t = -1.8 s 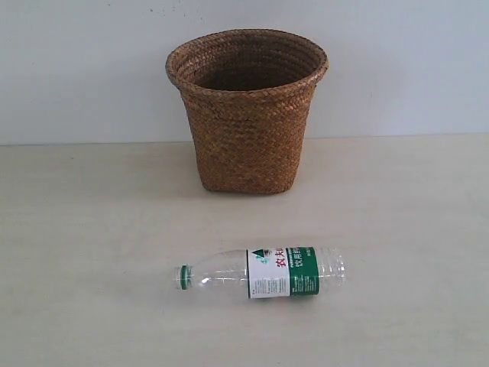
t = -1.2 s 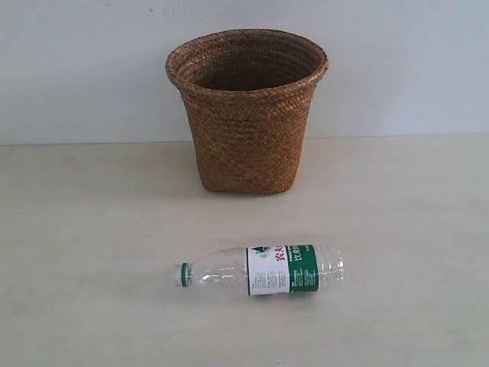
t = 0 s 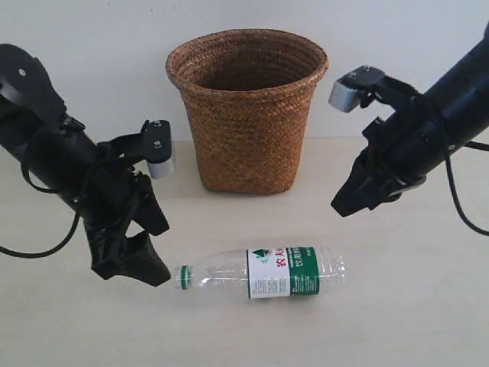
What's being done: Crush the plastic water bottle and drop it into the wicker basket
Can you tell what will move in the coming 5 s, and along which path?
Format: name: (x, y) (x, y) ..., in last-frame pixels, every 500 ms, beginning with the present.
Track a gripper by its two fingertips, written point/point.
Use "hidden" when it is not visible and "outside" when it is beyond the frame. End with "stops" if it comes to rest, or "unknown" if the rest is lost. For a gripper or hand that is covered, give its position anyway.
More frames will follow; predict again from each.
clear plastic water bottle: (261, 274) (261, 274) (261, 270) (259, 266) (259, 265) (258, 262) (255, 266) (258, 273) (273, 282) (274, 283) (280, 287)
robot's left gripper: (162, 230)/(162, 279) (185, 240)/(182, 291) (200, 244)/(194, 298) (197, 267)/(195, 290) (196, 267)/(194, 290) (196, 266)/(193, 288) (192, 268)/(189, 290) (190, 273)/(186, 295) (209, 285)/(206, 308) (209, 288)/(206, 310) (209, 292)/(206, 315)
robot's right gripper: (334, 209)/(334, 209) (336, 224)/(336, 224) (336, 228)/(336, 228) (336, 227)/(336, 227) (332, 232)/(333, 232) (299, 260)/(299, 260) (289, 293)/(289, 293) (293, 245)/(293, 245) (280, 243)/(281, 243) (267, 269)/(267, 269) (267, 279)/(267, 279)

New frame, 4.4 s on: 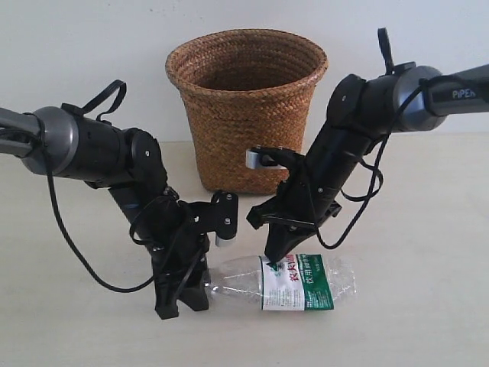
clear plastic water bottle: (273, 282) (278, 286) (279, 284) (275, 278) (265, 266) (262, 262) (259, 266) (259, 267) (260, 268) (265, 266) (271, 263)
robot's left gripper: (209, 288)/(206, 310) (209, 292)/(206, 315) (208, 286)/(206, 309) (208, 285)/(206, 308) (197, 257)/(195, 279) (200, 256)/(196, 279) (201, 255)/(196, 278) (201, 256)/(197, 279) (203, 235)/(203, 293) (185, 246)/(186, 303) (177, 244)/(178, 301)
robot's right gripper: (267, 262)/(267, 262) (265, 283)/(265, 283) (313, 174)/(313, 174) (301, 241)/(301, 241) (291, 279)/(291, 279) (282, 259)/(282, 259) (284, 283)/(284, 283) (283, 289)/(283, 289) (283, 290)/(283, 290) (290, 276)/(290, 276) (295, 233)/(296, 233)

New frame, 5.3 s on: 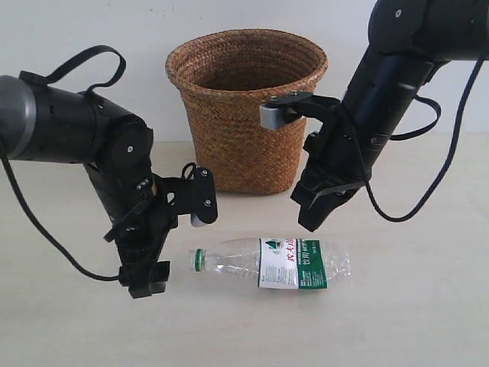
clear plastic water bottle: (271, 263) (271, 263) (270, 262) (267, 242) (260, 141) (245, 28) (248, 70) hidden hidden hidden hidden
robot's left gripper: (160, 233)/(160, 287) (204, 233)/(196, 289) (213, 245)/(210, 272) (204, 229)/(201, 255) (183, 131)/(186, 162) (174, 1)/(188, 26) (191, 11)/(221, 62) (143, 69)/(145, 71) (24, 87)/(27, 90) outside outside
robot's right gripper: (304, 226)/(304, 226) (313, 244)/(313, 244) (308, 242)/(308, 242) (387, 185)/(387, 185) (422, 187)/(422, 187) (419, 183)/(419, 183) (418, 181)/(418, 181) (433, 198)/(433, 198) outside outside outside

